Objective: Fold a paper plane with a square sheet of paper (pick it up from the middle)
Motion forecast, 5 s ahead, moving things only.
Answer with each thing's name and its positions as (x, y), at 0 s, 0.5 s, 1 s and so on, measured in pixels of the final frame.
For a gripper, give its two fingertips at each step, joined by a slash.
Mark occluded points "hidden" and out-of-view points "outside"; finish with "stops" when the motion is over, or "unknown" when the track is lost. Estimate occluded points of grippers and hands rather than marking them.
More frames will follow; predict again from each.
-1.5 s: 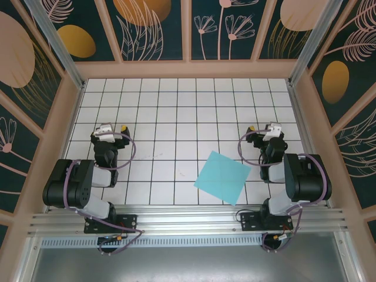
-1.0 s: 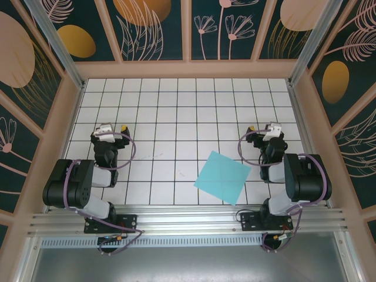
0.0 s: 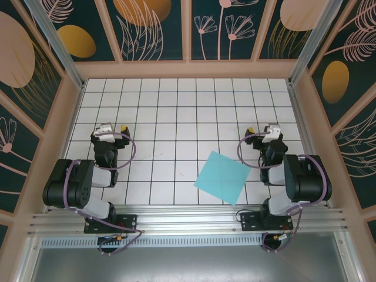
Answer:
light blue paper sheet: (223, 177) (223, 177) (223, 177) (223, 177) (215, 168) (201, 151) (194, 144) (194, 145) (200, 146) (204, 147) (204, 147)
robot's left gripper: (101, 129)/(122, 126) (97, 125)/(119, 122) (92, 124)/(111, 117) (117, 131)/(131, 126) (123, 133)/(136, 129) (124, 136)/(137, 131) (122, 135)/(134, 130) (124, 137)/(136, 132) (129, 137)/(140, 132) (139, 137)/(151, 132) (151, 141)/(163, 137)
robot's right gripper: (252, 128)/(271, 129) (249, 114)/(269, 116) (227, 132)/(241, 140) (213, 159)/(226, 165) (210, 163)/(223, 169) (187, 142)/(201, 144) (192, 143)/(207, 144) (181, 152)/(195, 153) (192, 154)/(205, 155) (193, 137)/(211, 140) (195, 139)/(213, 141)

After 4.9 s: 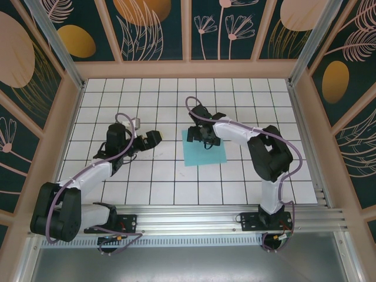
light blue paper sheet: (204, 147) (204, 147) (204, 147) (204, 147) (204, 147) (204, 147) (204, 147) (199, 143) (191, 136) (188, 138) (194, 146)
robot's right gripper: (193, 138)/(212, 141) (194, 140)/(212, 141) (193, 143)/(211, 143) (194, 143)/(211, 143) (193, 141)/(211, 140) (194, 145)/(211, 144) (196, 144)/(210, 143) (197, 144)/(208, 143) (192, 133)/(199, 134) (191, 135)/(196, 139) (198, 141)/(207, 145)

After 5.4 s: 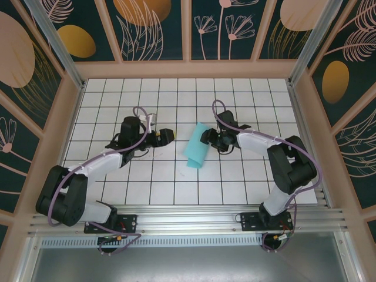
robot's left gripper: (165, 136)/(175, 134) (169, 137)/(179, 136) (169, 138)/(179, 136) (169, 138)/(179, 136) (169, 138)/(179, 137) (169, 138)/(179, 137) (181, 139)/(185, 138) (193, 141)/(194, 141) (194, 143)/(195, 143) stops
robot's right gripper: (203, 141)/(213, 145) (205, 145)/(215, 150) stops

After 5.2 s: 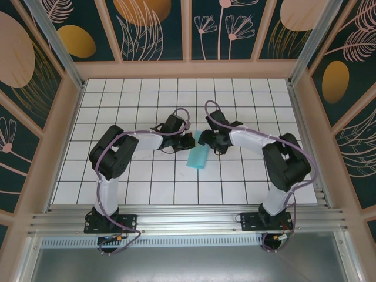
robot's right gripper: (203, 142)/(217, 148) (206, 146)/(207, 146) (203, 146)/(203, 146) (208, 155)/(208, 156) (207, 152)/(208, 153) (205, 159)/(206, 160) (204, 157)/(205, 158) (203, 162)/(204, 163) stops

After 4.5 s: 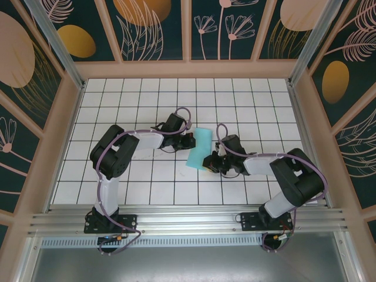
robot's right gripper: (202, 165)/(203, 166) (202, 164)/(203, 165) (205, 142)/(207, 142) (207, 149)/(208, 150) (207, 142)/(208, 143) (208, 143)/(209, 144) (209, 139)/(210, 140) (209, 134)/(210, 135) (211, 135)/(212, 136) (211, 131)/(212, 132) (211, 132)/(213, 133)

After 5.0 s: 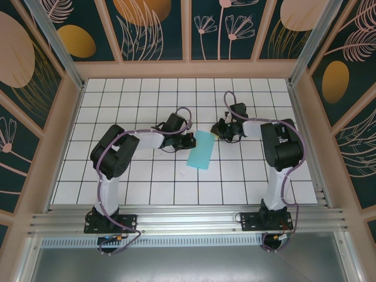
robot's left gripper: (194, 145)/(195, 145) (194, 145)/(195, 145) (194, 145)/(195, 145) (194, 145)/(195, 145) (190, 144)/(192, 144) (185, 147)/(191, 145) (186, 145)/(192, 144) (192, 143)/(194, 142) (189, 144)/(194, 142) (184, 148)/(191, 145) (185, 149)/(192, 146)
robot's right gripper: (211, 132)/(213, 133) (212, 132)/(213, 133) (213, 130)/(215, 132) (208, 141)/(211, 143) (208, 146)/(212, 148) (205, 143)/(209, 145) (206, 142)/(209, 144) (206, 133)/(207, 134) (206, 135)/(208, 136) (207, 138)/(210, 140) (206, 144)/(208, 146)

